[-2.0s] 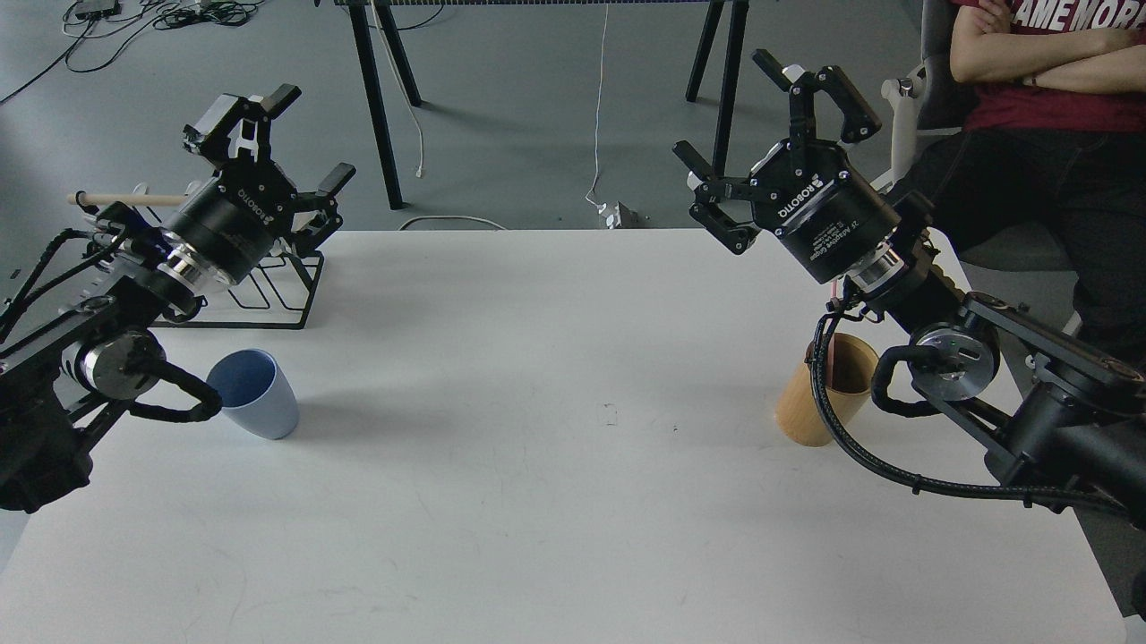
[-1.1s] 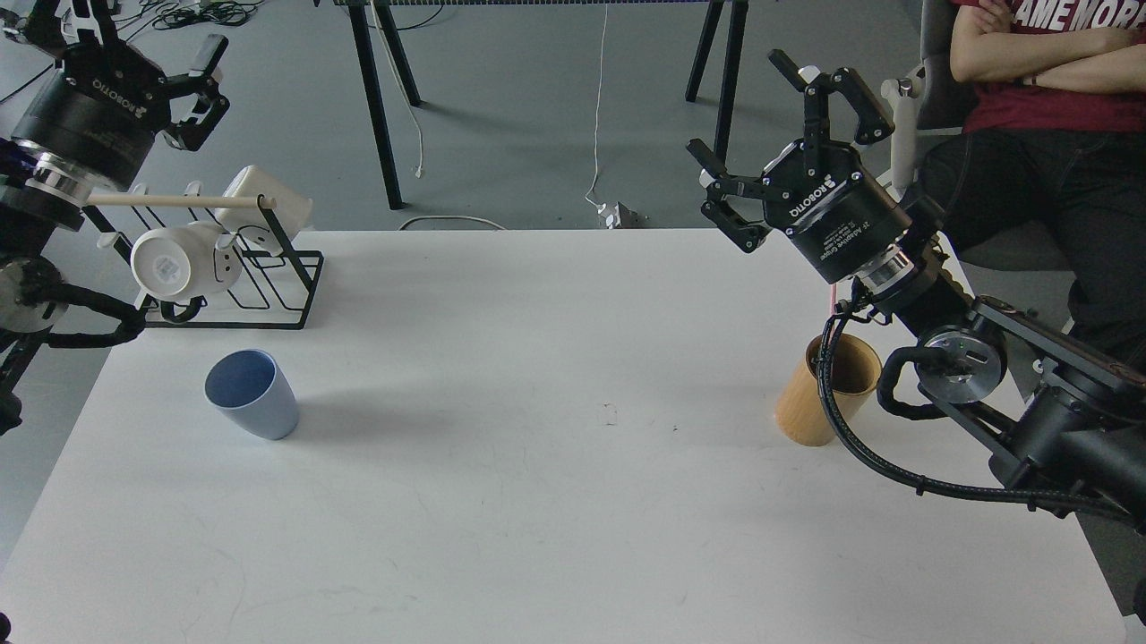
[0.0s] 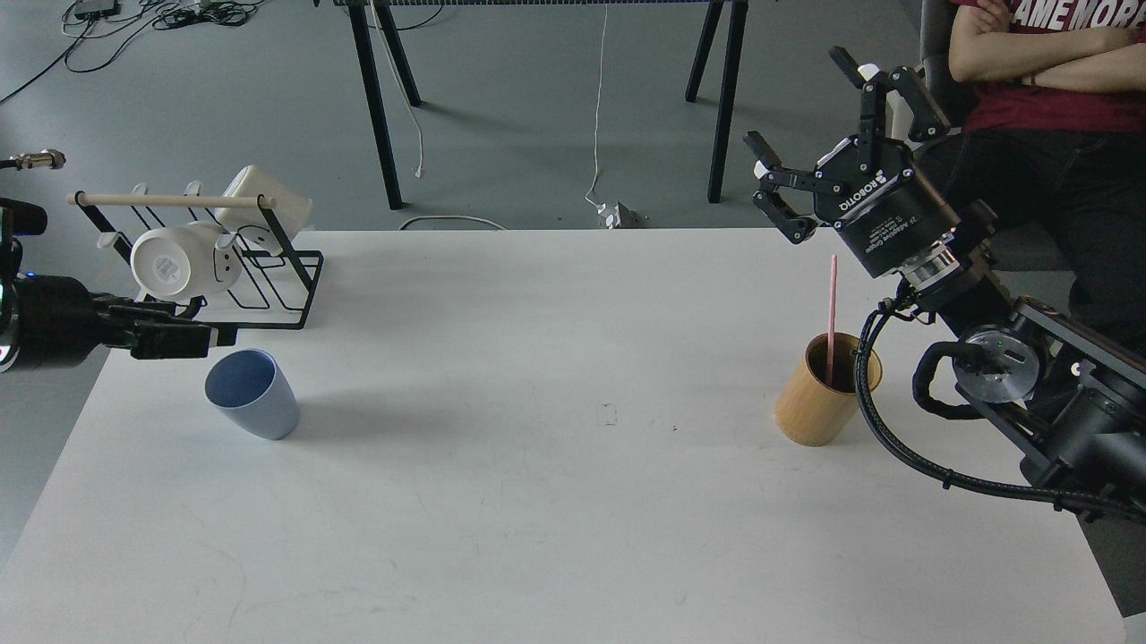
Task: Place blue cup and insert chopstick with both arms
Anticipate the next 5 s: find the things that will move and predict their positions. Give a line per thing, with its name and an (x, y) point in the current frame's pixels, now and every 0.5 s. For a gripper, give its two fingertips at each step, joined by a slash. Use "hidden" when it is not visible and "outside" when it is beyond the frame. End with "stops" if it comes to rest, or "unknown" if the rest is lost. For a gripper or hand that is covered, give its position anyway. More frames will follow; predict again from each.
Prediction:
blue cup: (252, 394) (252, 394) (252, 394) (252, 394) (321, 343) (395, 288) (516, 304) (571, 371) (571, 391) stops
robot's left gripper: (225, 330)/(166, 312) (259, 350)/(202, 337) (246, 374)/(187, 363) (243, 372)/(216, 368) (230, 373)/(230, 372) (306, 276)/(306, 276) (494, 275)/(494, 275) (553, 340)/(553, 340) (556, 361)/(553, 358) (556, 358)/(536, 338) (553, 270)/(502, 265)
robot's right gripper: (830, 51)/(750, 128) (834, 57)/(754, 133) (834, 61)/(755, 136) (835, 65)/(756, 140) (839, 71)/(760, 145) (904, 29)/(814, 101) (973, 11)/(876, 81) (976, 17)/(879, 87) (977, 20)/(880, 89) (976, 20)/(880, 89) outside/(926, 48)

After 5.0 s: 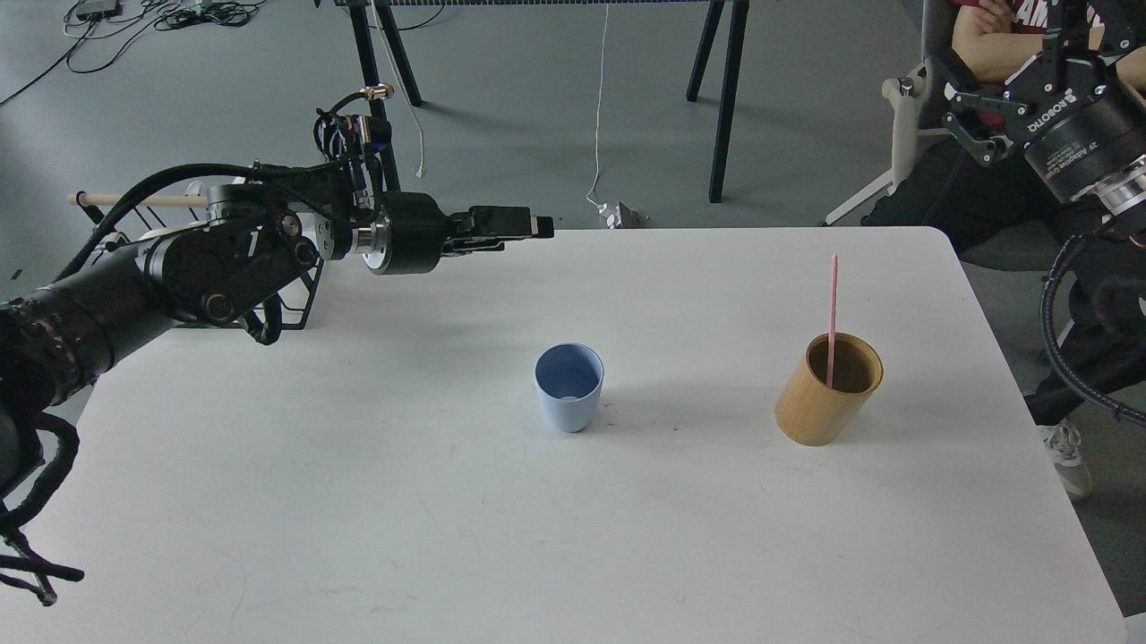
pink chopstick: (831, 334) (831, 334) (831, 334) (831, 334) (830, 335) (824, 338) (820, 340) (824, 321) (843, 196) (666, 208) (582, 252)
robot's left gripper: (550, 253)/(501, 256) (487, 76)/(486, 140) (429, 41)/(448, 114) (425, 58)/(444, 129) (417, 70)/(436, 140) (416, 72)/(435, 141) (411, 70)/(431, 140) (412, 70)/(431, 140) (409, 81)/(428, 149) (379, 126)/(396, 190) (374, 129)/(392, 193)
robot's right gripper: outside/(932, 47) (964, 65)/(978, 108) (882, 236)/(926, 242) (816, 289)/(858, 289) (789, 292)/(817, 291) (792, 290)/(807, 289) (796, 288)/(802, 288) (811, 271)/(813, 271) (874, 148)/(874, 148) (664, 129)/(664, 128) (546, 204)/(547, 204)

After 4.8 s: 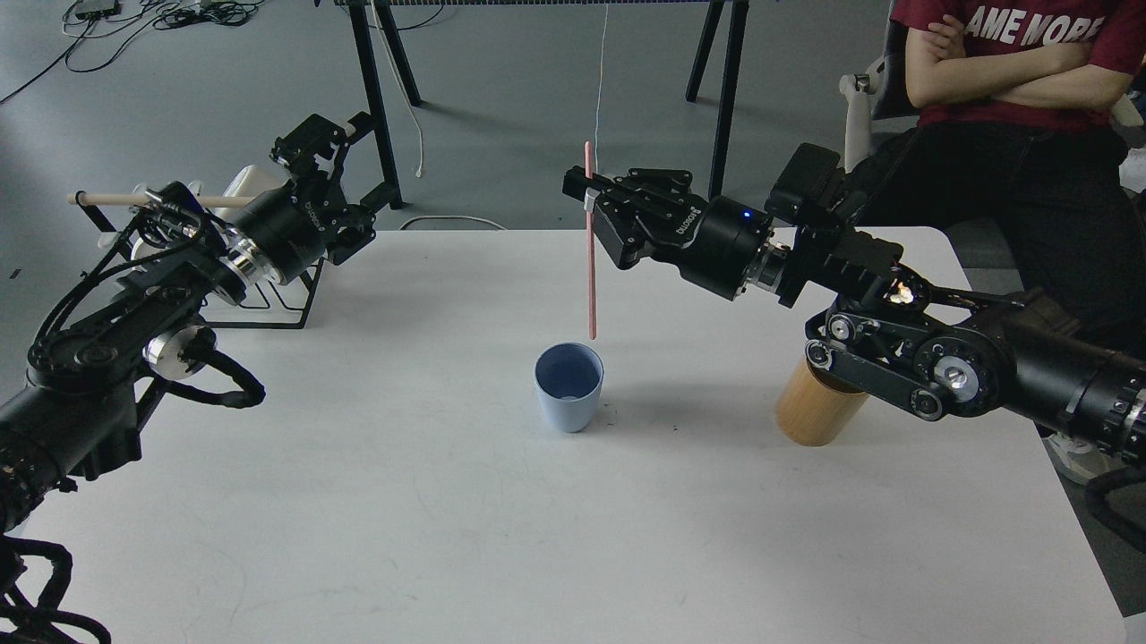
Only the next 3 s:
pink chopstick: (591, 240) (567, 273) (549, 315) (542, 334) stops
robot's left gripper: (374, 128)/(392, 192) (373, 129)/(390, 193) (374, 129)/(391, 193) (373, 126)/(390, 190) (328, 86)/(358, 155) (254, 38)/(302, 110) (248, 74)/(298, 143)
robot's right gripper: (568, 177)/(568, 177) (527, 220)/(528, 219) (513, 264)/(530, 246) (501, 253)/(535, 223) outside/(717, 10) (843, 6)/(767, 94) outside/(784, 76)

